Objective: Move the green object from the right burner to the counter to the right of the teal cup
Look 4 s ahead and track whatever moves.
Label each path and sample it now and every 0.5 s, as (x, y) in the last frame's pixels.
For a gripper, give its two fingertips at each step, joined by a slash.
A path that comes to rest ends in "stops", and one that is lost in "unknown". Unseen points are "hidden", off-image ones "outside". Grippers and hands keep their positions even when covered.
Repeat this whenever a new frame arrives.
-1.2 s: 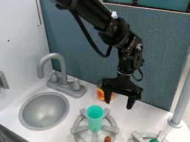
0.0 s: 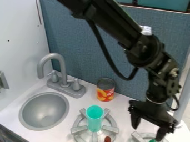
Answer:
green toy: (153, 141) (153, 141) (153, 141) (152, 141) (151, 141) (141, 128) (131, 118) (130, 124) (127, 123)
black robot gripper: (135, 128)/(157, 141) (142, 140)/(166, 141) (143, 141)/(166, 141) (144, 141)/(163, 141) (145, 141)/(160, 141) (136, 128)/(148, 130) (126, 117)/(137, 122) (125, 123)/(135, 128) (121, 124)/(133, 128)

